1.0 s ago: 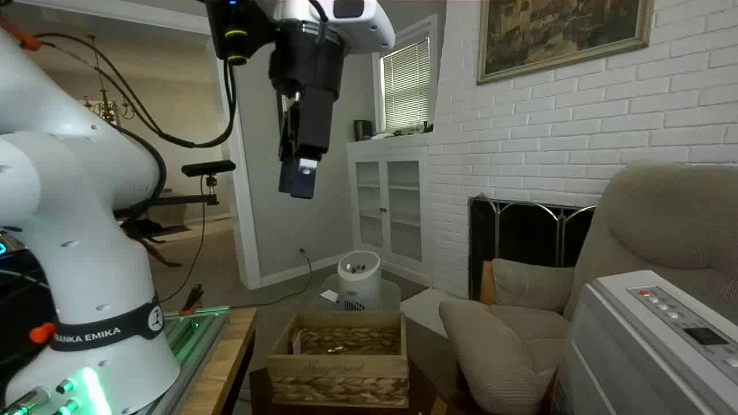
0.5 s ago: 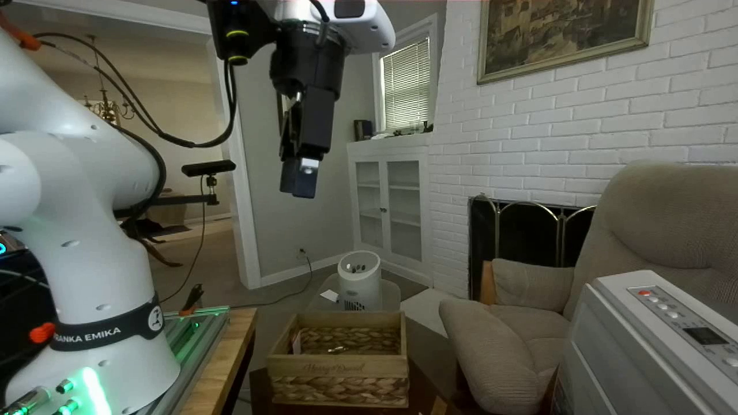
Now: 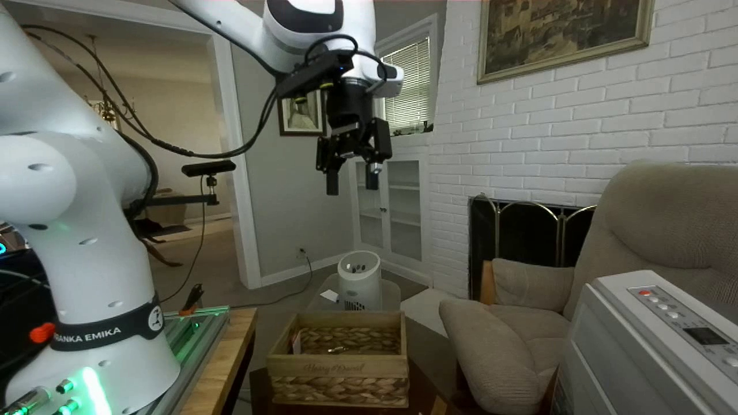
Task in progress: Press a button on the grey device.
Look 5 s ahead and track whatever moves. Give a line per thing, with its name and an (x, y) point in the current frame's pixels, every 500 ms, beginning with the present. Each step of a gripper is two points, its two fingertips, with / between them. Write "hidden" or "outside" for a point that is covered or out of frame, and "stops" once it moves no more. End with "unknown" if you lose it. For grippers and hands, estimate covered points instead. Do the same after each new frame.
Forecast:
gripper: (372, 190)/(335, 196) (405, 193)/(365, 201) (422, 195)/(383, 203) (423, 195)/(383, 202) (394, 197)/(359, 204) (376, 202)/(345, 208) (374, 217)/(347, 222) (370, 241)/(356, 243) (367, 248)/(362, 249) stops

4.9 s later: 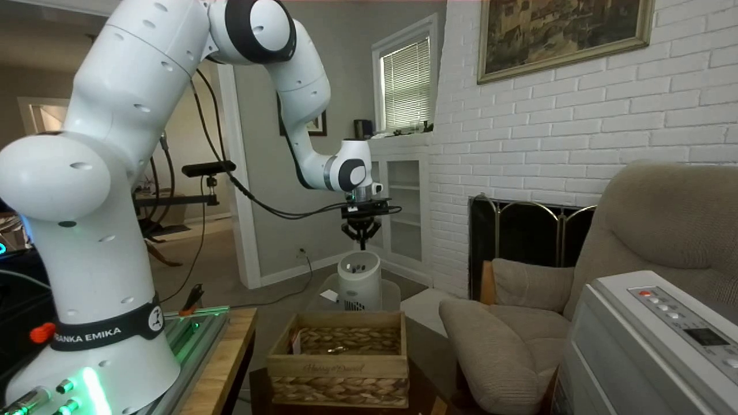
gripper: (364, 249)/(364, 249) (362, 255)/(362, 255) (361, 260)/(361, 260) (365, 264)/(365, 264) (364, 266)/(364, 266) (364, 267)/(364, 267) (367, 266)/(366, 266) (368, 266)/(368, 266) (365, 265)/(364, 265) (362, 251)/(361, 251) (356, 233)/(340, 232)

